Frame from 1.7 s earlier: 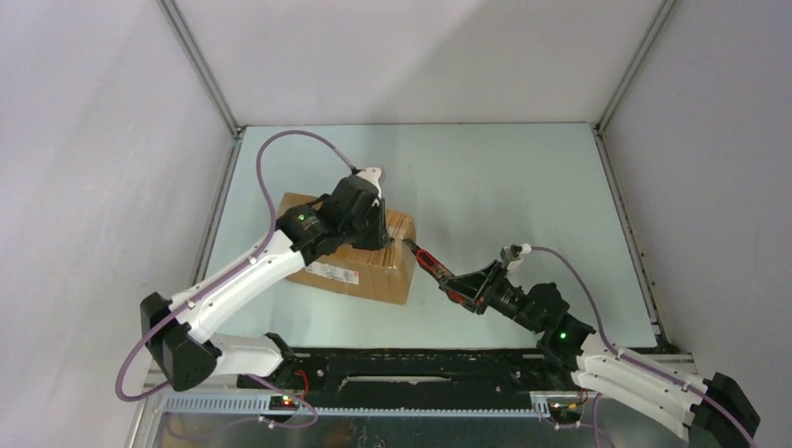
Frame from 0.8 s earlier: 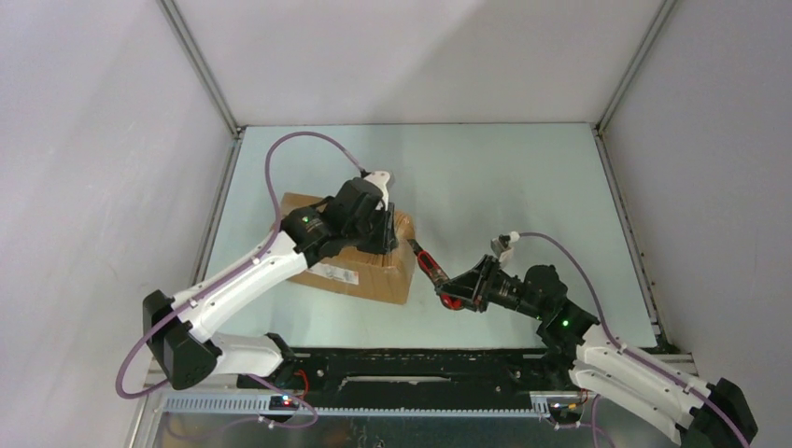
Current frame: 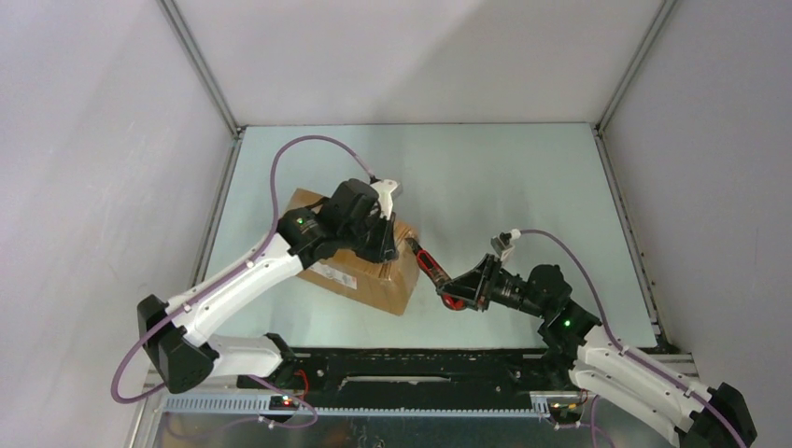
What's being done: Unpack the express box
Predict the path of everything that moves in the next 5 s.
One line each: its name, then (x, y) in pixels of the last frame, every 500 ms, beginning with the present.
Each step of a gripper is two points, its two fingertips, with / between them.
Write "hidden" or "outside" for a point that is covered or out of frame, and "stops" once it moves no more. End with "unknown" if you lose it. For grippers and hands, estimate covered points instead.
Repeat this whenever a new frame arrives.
red utility knife: (436, 275) (436, 278) (436, 281) (435, 284) (432, 287) (429, 291) (426, 294) (424, 294) (434, 280) (448, 259) (459, 242)
robot's right gripper: (437, 287)/(438, 289) (440, 291)/(440, 293) (438, 294)/(439, 296) (434, 297)/(435, 300) (434, 301)/(434, 303) (432, 305)/(433, 307) (424, 308)/(425, 311) (420, 310)/(421, 312) (439, 294)/(440, 296) (458, 256)/(459, 259) (468, 241)/(470, 243)

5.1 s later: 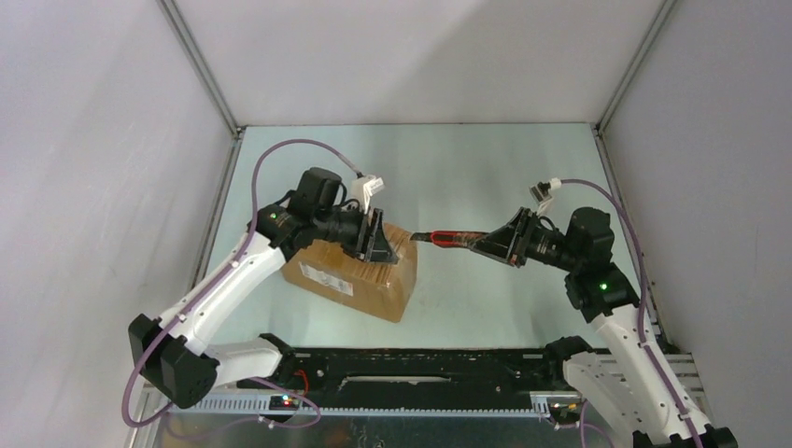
red utility knife: (460, 240) (442, 249) (434, 251) (439, 245) (449, 225) (453, 219) (456, 215) (458, 224) (460, 244) stops
robot's left gripper: (386, 254)/(396, 259) (390, 236)/(404, 243) (418, 247)/(421, 253) (435, 248)/(435, 248) (444, 228)/(444, 227) (444, 229)/(445, 227) (443, 232)/(443, 232) (444, 240)/(444, 240) (397, 226)/(415, 230) (361, 246)/(395, 254) (383, 247)/(404, 275)
robot's right gripper: (470, 243)/(471, 245) (458, 252)/(459, 252) (448, 253)/(449, 252) (444, 235)/(449, 235) (438, 211)/(439, 212) (448, 203)/(449, 205) (443, 201)/(445, 204) (445, 203)/(446, 205) (458, 223)/(459, 226) (459, 232)/(459, 235) (460, 229)/(460, 232)

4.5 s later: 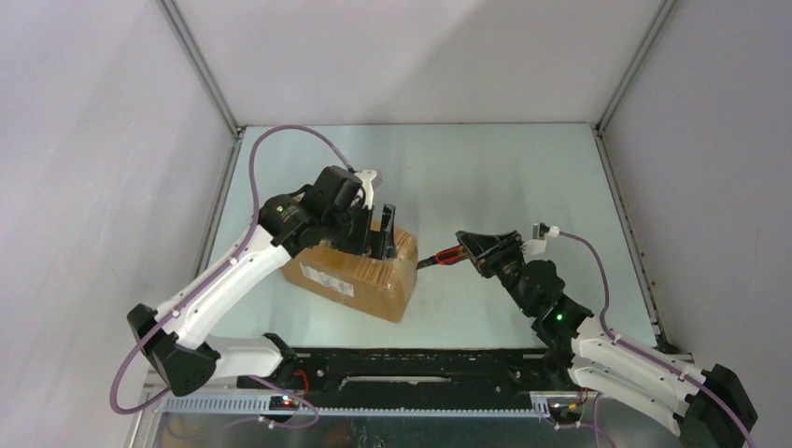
brown cardboard box: (345, 259) (345, 259) (345, 259) (345, 259) (344, 257) (341, 252) (338, 250) (334, 252) (333, 256) (335, 260) (330, 268)
red utility knife: (460, 252) (458, 247) (456, 242) (454, 238) (451, 236) (447, 234) (444, 229) (437, 224) (437, 224) (437, 226) (428, 226)
robot's left gripper: (361, 246)/(395, 254) (383, 248)/(404, 277) (363, 250)/(383, 285) (355, 251)/(376, 286) (355, 250)/(376, 283) (361, 250)/(376, 276) (369, 252)/(378, 271) (372, 257)/(378, 274) (373, 260)/(379, 274) stops
robot's right gripper: (459, 232)/(460, 235) (459, 229)/(460, 233) (454, 224)/(454, 227) (453, 219)/(453, 222) (450, 217)/(449, 221) (443, 217)/(443, 221) (437, 212)/(438, 216) (429, 208)/(430, 212) (428, 207)/(429, 211) (428, 211)/(429, 214) (416, 211)/(418, 214)

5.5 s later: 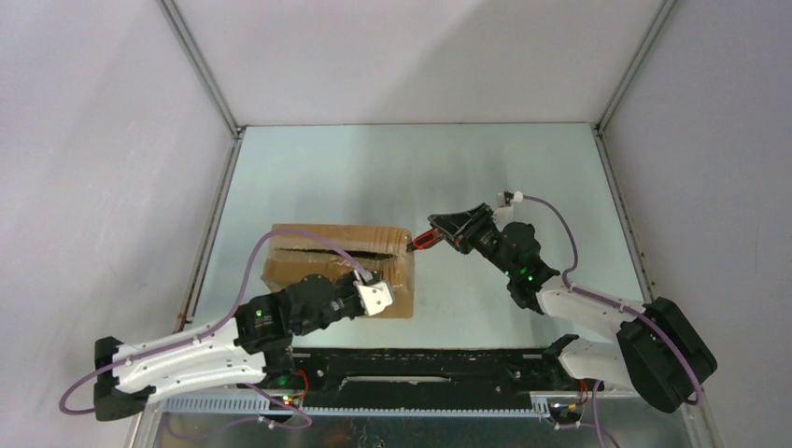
brown cardboard box: (338, 270) (339, 271) (336, 274) (342, 272) (348, 273) (354, 273) (356, 270) (359, 267) (357, 264) (354, 260) (354, 256)
red utility knife: (443, 231) (442, 234) (433, 233) (442, 235) (449, 239) (455, 242) (458, 244) (460, 245) (458, 243) (455, 238) (463, 242)
robot's left gripper: (381, 273)/(386, 285) (383, 274)/(388, 287) (383, 270)/(388, 282) (387, 277)/(392, 289) (392, 280)/(397, 292) (395, 280)/(399, 292) (400, 265)/(405, 276) (399, 272)/(403, 282) (398, 266)/(402, 276) (395, 259)/(400, 269) (392, 261)/(396, 271)
robot's right gripper: (430, 217)/(431, 220) (427, 220)/(428, 223) (417, 220)/(418, 222) (433, 223)/(434, 226) (444, 228)/(445, 231) (443, 232)/(444, 235) (436, 227)/(437, 230) (459, 237)/(460, 240) (443, 236)/(445, 238) (453, 233)/(455, 235) (442, 239)/(444, 241)

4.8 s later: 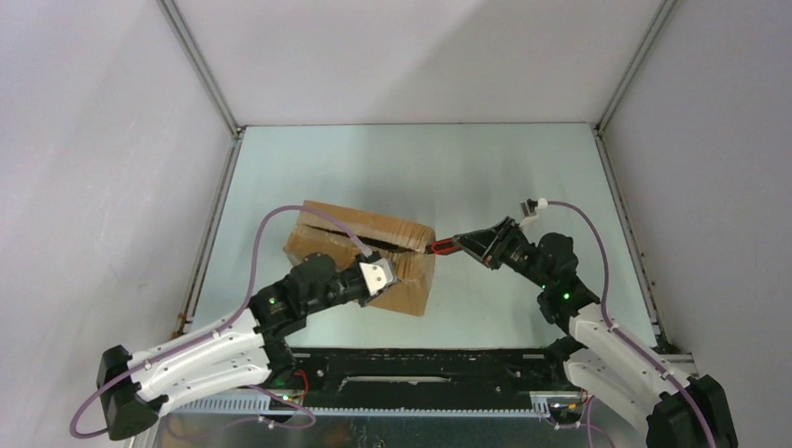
brown cardboard box: (360, 257) (340, 253) (321, 255) (338, 265) (356, 276) stops
red utility knife: (463, 243) (464, 241) (469, 252) (479, 248) (489, 244) (486, 250) (479, 239) (463, 256) (451, 268) (452, 266) (457, 260)
robot's left gripper: (395, 265)/(399, 275) (387, 246)/(393, 255) (364, 244)/(370, 252) (387, 278)/(389, 288) (396, 292)/(397, 302) (395, 281)/(399, 307) (395, 264)/(403, 295) (412, 251)/(418, 274) (425, 273)/(426, 285) (437, 280)/(437, 280) (444, 274)/(444, 274)
robot's right gripper: (453, 240)/(454, 242) (427, 237)/(430, 239) (462, 271)/(465, 273) (465, 277)/(466, 278) (483, 266)/(484, 268) (484, 273)/(486, 274) (481, 266)/(483, 266) (466, 289)/(467, 287) (463, 294)/(464, 292) (455, 269)/(459, 265) (457, 229)/(461, 230)

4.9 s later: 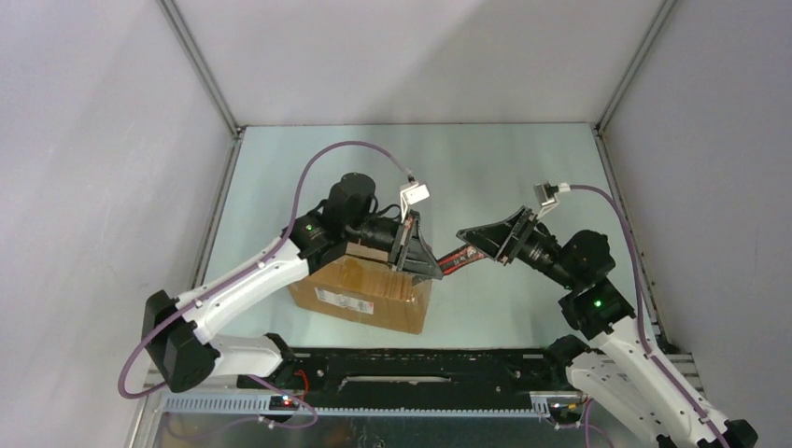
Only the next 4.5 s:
red utility knife: (457, 260) (458, 257) (456, 262) (456, 265) (462, 265) (469, 268) (471, 266) (474, 265) (476, 262) (476, 258)
robot's left gripper: (443, 274)/(443, 274) (446, 273)/(446, 273) (440, 279)/(440, 279) (439, 280)/(439, 280) (433, 266)/(441, 277) (395, 261)/(410, 290) (398, 263)/(407, 297) (404, 270)/(409, 310) (409, 268)/(414, 299) (415, 273)/(417, 291)
robot's right gripper: (457, 231)/(460, 233) (455, 225)/(457, 225) (454, 241)/(455, 241) (459, 246)/(459, 246) (465, 245)/(465, 246) (482, 248)/(482, 251) (483, 248)/(483, 251) (483, 248)/(482, 251) (483, 245)/(482, 249) (485, 242)/(484, 246)

